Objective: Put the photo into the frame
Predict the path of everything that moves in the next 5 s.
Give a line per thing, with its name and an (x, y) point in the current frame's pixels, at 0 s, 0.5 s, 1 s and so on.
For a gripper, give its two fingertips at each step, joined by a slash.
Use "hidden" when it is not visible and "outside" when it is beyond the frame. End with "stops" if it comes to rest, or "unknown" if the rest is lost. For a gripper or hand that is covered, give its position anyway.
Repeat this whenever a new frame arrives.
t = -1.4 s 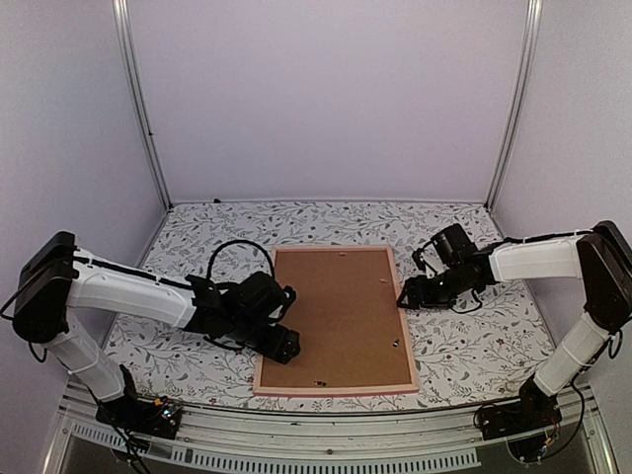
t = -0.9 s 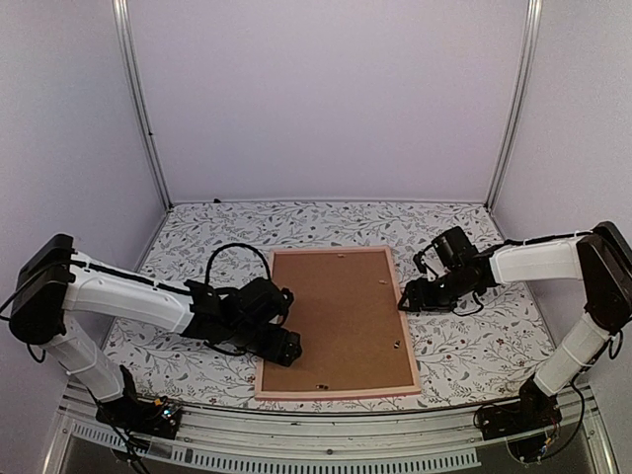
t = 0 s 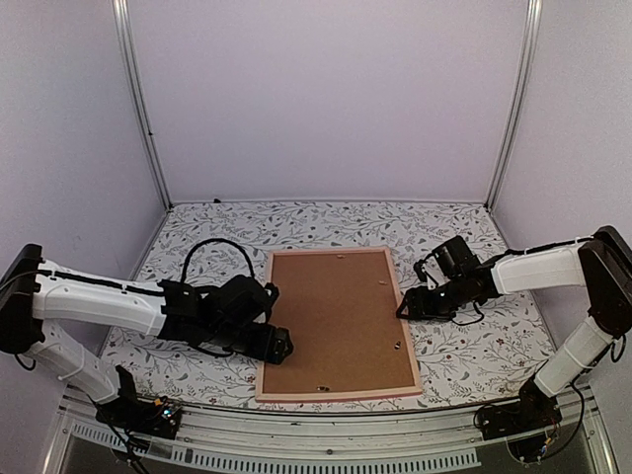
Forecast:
robot's left gripper: (259, 342)/(292, 350) (254, 346)/(281, 357) (259, 348)/(278, 355) (262, 348)/(274, 351) (264, 346)/(273, 348) (255, 346)/(273, 349) (256, 344)/(274, 346) (256, 342)/(277, 345) stops

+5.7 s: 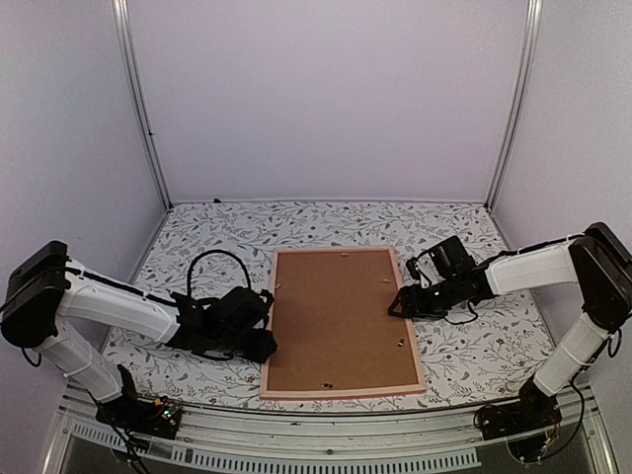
pink wooden picture frame with brown backing: (339, 322) (339, 322) (338, 322) (332, 324) (321, 325) stops
robot's left gripper: (264, 345)/(274, 348) (264, 345)/(273, 347) (258, 346)/(277, 352) (264, 333)/(284, 342) (241, 331)/(264, 343) (236, 333)/(251, 341) (235, 334)/(248, 340) (236, 334)/(252, 341) (234, 337)/(249, 344) (234, 337)/(249, 344) (241, 336)/(250, 339)
robot's right gripper: (389, 313)/(410, 314) (389, 313)/(410, 314) (389, 312)/(410, 314) (381, 323)/(402, 324) (374, 331)/(395, 331) stops

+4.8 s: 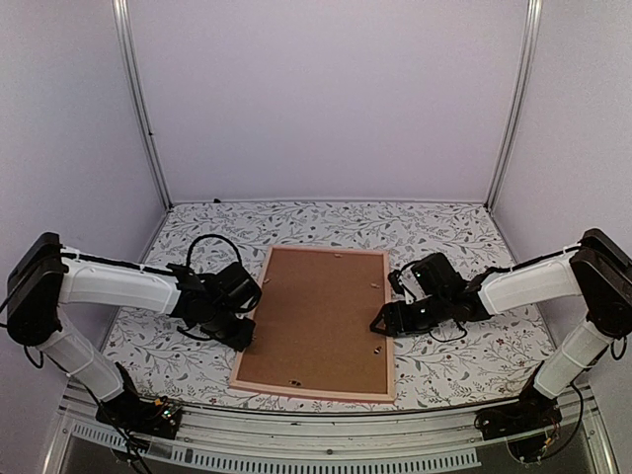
robot's left gripper: (236, 336)/(250, 342) (243, 334)/(248, 335) (242, 332)/(261, 339) (243, 332)/(254, 337) (252, 343)/(261, 347) (249, 330)/(267, 338) (245, 324)/(265, 332) stops
robot's right gripper: (371, 329)/(392, 329) (370, 328)/(391, 328) (370, 328)/(391, 328) (370, 328)/(391, 327) (377, 327)/(401, 325) (388, 340)/(414, 339) (380, 341)/(407, 339) (386, 346)/(408, 343) (392, 348)/(407, 346) stops

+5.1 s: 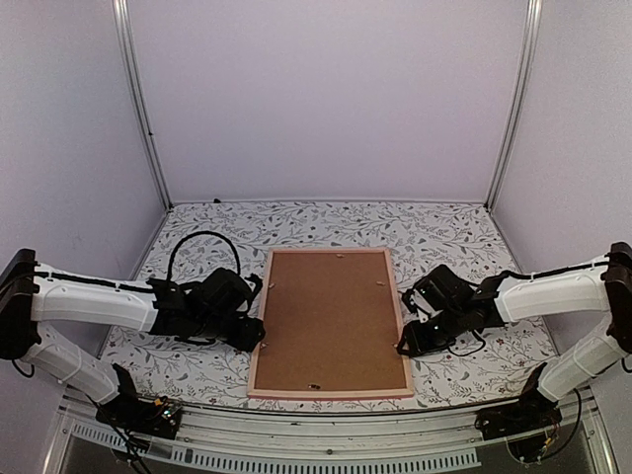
robot's left gripper: (243, 326)/(264, 335) (243, 328)/(264, 337) (243, 328)/(264, 337) (243, 328)/(264, 337) (242, 329)/(263, 339) (242, 329)/(263, 339) (242, 330)/(263, 340) (241, 330)/(265, 341) (241, 322)/(271, 335) (241, 282)/(270, 288) (254, 282)/(274, 287)
robot's right gripper: (399, 350)/(413, 348) (400, 349)/(414, 347) (399, 349)/(409, 348) (401, 345)/(410, 344) (396, 340)/(413, 339) (397, 341)/(412, 339) (398, 340)/(409, 338) (394, 339)/(411, 336) (395, 332)/(414, 329) (393, 313)/(412, 312) (394, 309)/(411, 308)

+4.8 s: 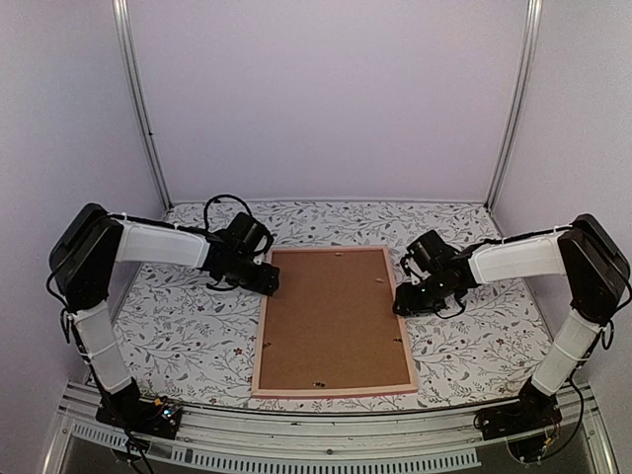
robot's left gripper: (251, 280)/(276, 286) (255, 282)/(271, 285) (257, 282)/(271, 285) (261, 281)/(268, 282) (259, 281)/(272, 282) (257, 290)/(270, 291) (261, 294)/(266, 295) stops
robot's right gripper: (395, 309)/(412, 308) (393, 309)/(410, 308) (392, 309)/(409, 308) (391, 309)/(408, 307) (391, 309)/(407, 308) (391, 307)/(410, 306) (385, 285)/(405, 286) stops

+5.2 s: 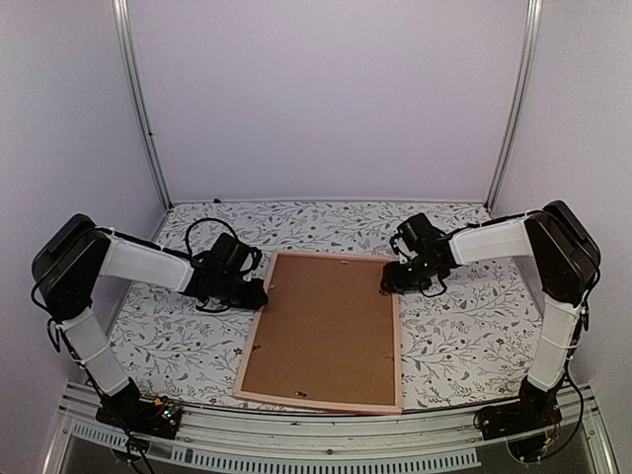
pink wooden picture frame with brown backing: (325, 331) (324, 334) (321, 337) (318, 339) (318, 340) (318, 340) (318, 340) (318, 340) (322, 341) (335, 344) (339, 347)
robot's left gripper: (261, 300)/(267, 301) (261, 302)/(267, 303) (259, 301)/(264, 302) (258, 302)/(263, 303) (257, 303)/(263, 303) (257, 301)/(263, 302) (257, 298)/(264, 299) (252, 298)/(270, 300) (257, 310)/(270, 312) (267, 324)/(275, 326) (258, 324)/(273, 327)
robot's right gripper: (382, 288)/(402, 287) (382, 293)/(406, 291) (385, 299)/(411, 296) (385, 305)/(410, 302) (378, 307)/(403, 306) (377, 306)/(401, 305) (381, 307)/(401, 306) (387, 307)/(400, 305) (390, 305)/(402, 304) (387, 296)/(404, 293) (395, 302)/(414, 299)

